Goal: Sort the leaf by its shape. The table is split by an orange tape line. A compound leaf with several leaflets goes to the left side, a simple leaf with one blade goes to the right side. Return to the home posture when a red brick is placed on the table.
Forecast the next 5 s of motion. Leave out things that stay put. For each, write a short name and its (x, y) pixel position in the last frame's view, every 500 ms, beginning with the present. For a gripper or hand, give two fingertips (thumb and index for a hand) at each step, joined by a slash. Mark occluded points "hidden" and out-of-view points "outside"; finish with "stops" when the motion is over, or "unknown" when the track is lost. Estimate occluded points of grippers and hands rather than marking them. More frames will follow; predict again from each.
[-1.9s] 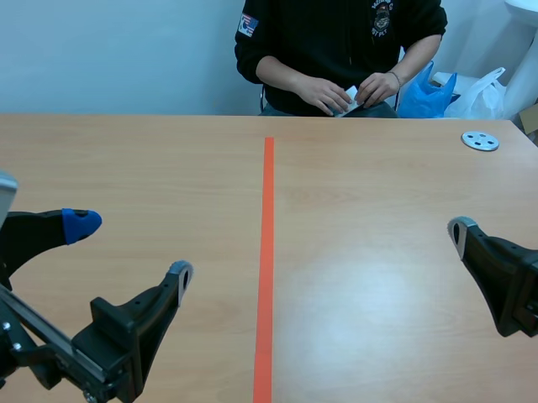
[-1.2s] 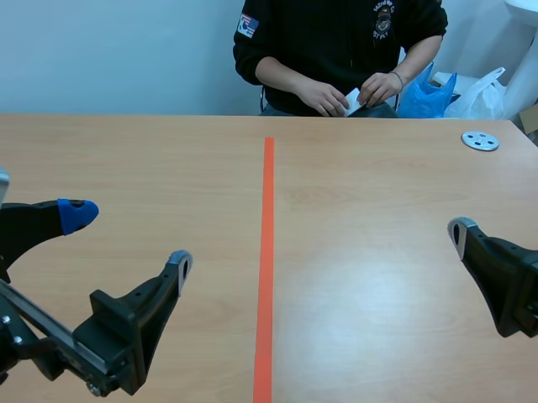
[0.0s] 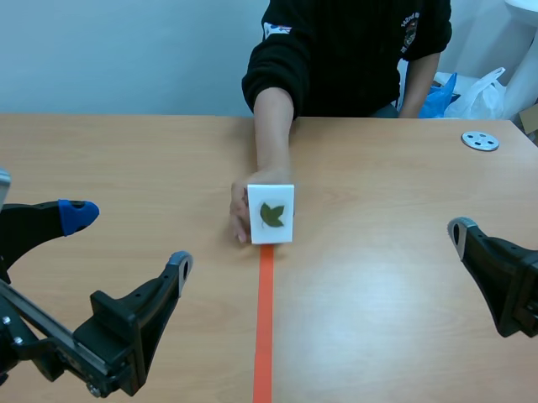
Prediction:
white card with three-lobed leaf: (271, 214) (266, 245) (266, 245) (266, 245) (266, 245) (266, 245) (266, 246) (266, 244) (239, 217) (137, 180) (95, 208)
large white card with branching leaf: hidden hidden hidden hidden (460, 116) (453, 115) (449, 114) (460, 115) (478, 121) (454, 124) (391, 127)
hand on the left: (291, 215)/(245, 235) (290, 251)/(235, 254) (298, 92)/(306, 96) (295, 103)/(296, 110) (291, 114)/(286, 125) (292, 117)/(284, 128) (292, 117)/(284, 128) (293, 117)/(285, 128) (293, 117)/(285, 128) (294, 117)/(286, 128) (322, 119)/(316, 130)
hand on the right: outside outside (452, 118)/(465, 120) (455, 113)/(465, 114) (458, 108)/(466, 108) (448, 109)/(459, 103) (443, 109)/(455, 103) (452, 110)/(465, 107) (473, 116)/(491, 107) (456, 115)/(469, 115) (399, 117)/(407, 123)
robot's left gripper: (98, 218)/(181, 256) (98, 218)/(181, 255) (129, 237)/(191, 282) (159, 225)/(205, 268) (224, 215)/(264, 257) (246, 227)/(281, 263) (255, 230)/(273, 244) (268, 234)/(270, 237) (256, 202)/(257, 203) (128, 156)/(129, 156) (88, 199)/(88, 199)
robot's right gripper: (463, 223)/outside (463, 223)/outside (463, 223)/outside (463, 222)/outside (463, 221)/outside (463, 222)/outside (463, 221)/outside (463, 221)/outside (463, 221)/outside (462, 211)/outside (461, 209)/outside

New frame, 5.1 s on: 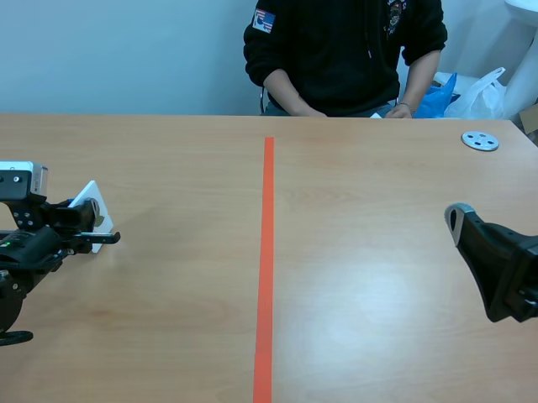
large white card with branching leaf: (376, 128) hidden hidden hidden (308, 122) (260, 187) (261, 204) (261, 220) stops
hand on the left: (330, 119)/(324, 130) outside outside outside (301, 136)/(283, 154) (275, 194)/(236, 208) (281, 154)/(257, 166) (286, 113)/(278, 124) (286, 115)/(277, 124) (288, 116)/(279, 124) (293, 116)/(284, 125)
hand on the right: (385, 118)/(393, 124) (388, 123)/(395, 131) (388, 123)/(395, 131) (389, 123)/(396, 131) (391, 123)/(398, 131) outside outside outside (402, 123)/(409, 131) (428, 119)/(436, 123) outside
robot's left gripper: (87, 204)/(88, 204) (60, 205)/(94, 203) (54, 147)/(116, 155) (101, 180)/(166, 204) (124, 216)/(198, 255) (123, 211)/(197, 249) (123, 211)/(198, 249) (125, 214)/(200, 257) stops
robot's right gripper: (460, 210)/outside (459, 210)/outside (459, 210)/outside (458, 211)/outside (454, 215)/outside (454, 213)/outside (455, 210)/outside (462, 239)/outside (430, 257)/(505, 218) (336, 254)/(395, 222) (274, 243)/(329, 208)

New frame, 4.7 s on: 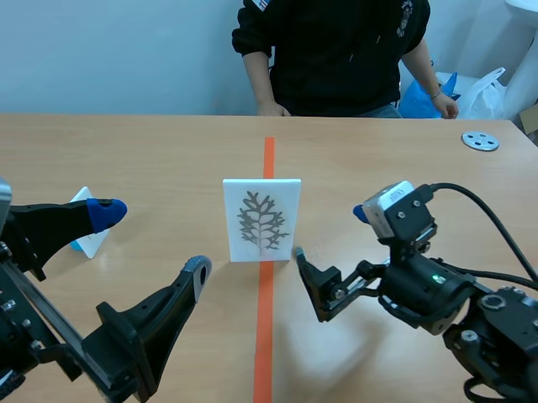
large white card with branching leaf: (261, 220) (260, 221) (259, 221) (250, 229) (267, 207) (351, 183) (454, 176) (495, 181) (490, 182) (478, 193) (476, 196)
hand on the left: (290, 116)/(281, 124) (295, 116)/(286, 126) (300, 117)/(291, 128) (301, 117)/(292, 128) (300, 117)/(291, 128) (299, 117)/(291, 128) (299, 117)/(291, 128) (299, 117)/(291, 128) (299, 117)/(291, 128) (299, 117)/(291, 128) (318, 117)/(310, 128)
hand on the right: (446, 117)/(454, 118) outside outside (450, 124)/(461, 124) (452, 124)/(465, 124) outside outside outside outside outside outside
robot's left gripper: (126, 216)/(200, 259) (126, 216)/(200, 259) (127, 219)/(201, 263) (127, 219)/(201, 263) (128, 220)/(202, 265) (130, 222)/(204, 273) stops
robot's right gripper: (297, 248)/(354, 213) (260, 232)/(313, 196) (229, 238)/(277, 203) (240, 239)/(255, 228) (248, 226)/(253, 222) (342, 185)/(348, 183) (448, 183)/(455, 183) (483, 188)/(490, 189) (478, 185)/(484, 186) (456, 186)/(489, 191) (479, 110)/outside

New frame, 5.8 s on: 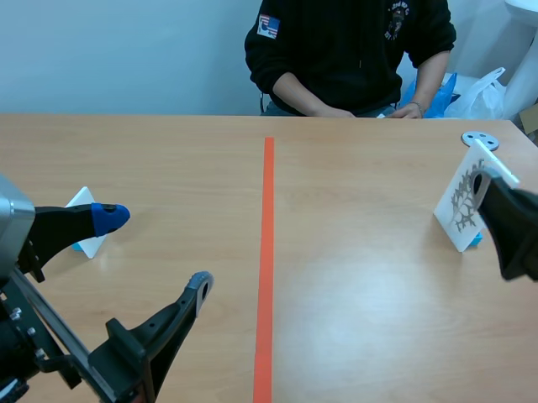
white card with fern leaf: (379, 125) (351, 116) (297, 127) (259, 252) (262, 254) (262, 254) (261, 255) (257, 256) (253, 257) (255, 237) (335, 195)
hand on the left: (356, 118)/(348, 126) (334, 113)/(330, 127) (293, 133)/(286, 153) (291, 233)/(236, 243) (304, 159)/(250, 175) (287, 114)/(278, 121) (288, 115)/(279, 122) (291, 113)/(283, 121) (293, 112)/(287, 120) (295, 112)/(291, 120) (296, 110)/(292, 119)
hand on the right: (387, 117)/(395, 121) (380, 117)/(391, 120) outside outside outside (427, 116)/(436, 121) (432, 111)/(441, 114) (434, 115)/(443, 117) (435, 120)/(446, 121) (427, 118)/(436, 120) (419, 117)/(428, 121)
robot's left gripper: (128, 222)/(202, 273) (124, 230)/(198, 273) (127, 249)/(201, 293) (127, 253)/(200, 297) stops
robot's right gripper: (484, 174)/outside (470, 236)/outside (463, 247)/(533, 217) (467, 236)/(536, 207) (461, 251)/(531, 220) (390, 251)/(451, 211) (294, 258)/(345, 220) (229, 284)/(272, 246) (249, 278)/(264, 264) (255, 252)/(259, 249) (333, 202)/(338, 199)

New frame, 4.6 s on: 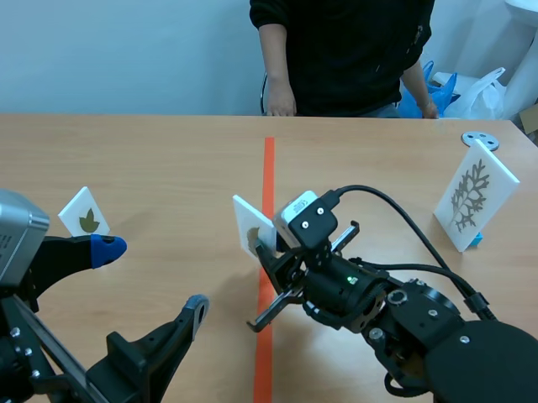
white card with fern leaf: (256, 233) (355, 186) (445, 219) (450, 228) (456, 237) (461, 246) stops
white card with ginkgo leaf: hidden hidden hidden hidden hidden (374, 126) (366, 125) (315, 123) (278, 172) (269, 240) (269, 240)
hand on the left: (295, 112)/(292, 120) (296, 110)/(293, 119) (292, 106)/(288, 117) (312, 110)/(307, 121) (333, 115)/(326, 125) (353, 119)/(345, 128) (347, 119)/(339, 128) (309, 131)/(307, 150) (298, 178)/(258, 195) (310, 209)/(232, 216) (288, 116)/(279, 128)
hand on the right: (425, 117)/(433, 120) (418, 118)/(427, 121) (409, 116)/(417, 119) (400, 116)/(409, 120) (391, 116)/(401, 120) (382, 117)/(393, 121) (384, 117)/(392, 122) outside outside outside outside
robot's left gripper: (127, 253)/(200, 298) (127, 253)/(200, 298) (127, 251)/(200, 296) (127, 251)/(200, 296) (127, 251)/(200, 297) (127, 251)/(200, 297) (127, 251)/(200, 296) (110, 242)/(183, 284) (110, 230)/(185, 273) (109, 224)/(185, 266) (125, 207)/(187, 246)
robot's right gripper: (260, 240)/(264, 236) (358, 198)/(363, 196) (441, 229)/(447, 229) (452, 231)/(457, 231) (450, 242)/(471, 243) (492, 196)/(520, 197) (518, 136)/outside (493, 208)/outside (492, 221)/outside (497, 216)/outside (498, 216)/outside

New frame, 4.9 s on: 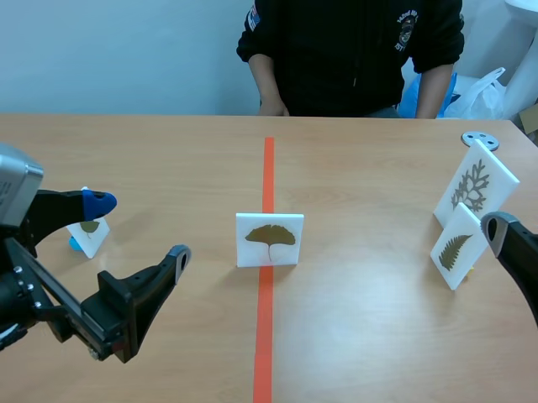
white card with ginkgo leaf: (269, 240) (269, 240) (269, 240) (269, 240) (270, 240) (265, 235) (249, 221) (207, 223) (146, 235) (109, 239) (113, 243)
hand on the right: outside outside outside (436, 119)/(443, 123) (430, 113)/(436, 114) outside (422, 115)/(436, 120) (431, 118)/(444, 123) (445, 122)/(458, 128) (455, 125)/(467, 131) (451, 123)/(464, 129)
robot's left gripper: (117, 208)/(183, 248) (171, 218)/(224, 250) (223, 210)/(270, 240) (262, 218)/(312, 249) (264, 229)/(295, 248) (275, 235)/(276, 236) (287, 217)/(289, 217) (180, 228)/(182, 228) (119, 224)/(121, 224) (111, 232)/(116, 231) (95, 199)/(112, 198)
robot's right gripper: (497, 216)/outside (498, 217)/outside (500, 215)/outside (500, 215)/outside (502, 210)/outside (504, 207)/outside (505, 193)/outside stops

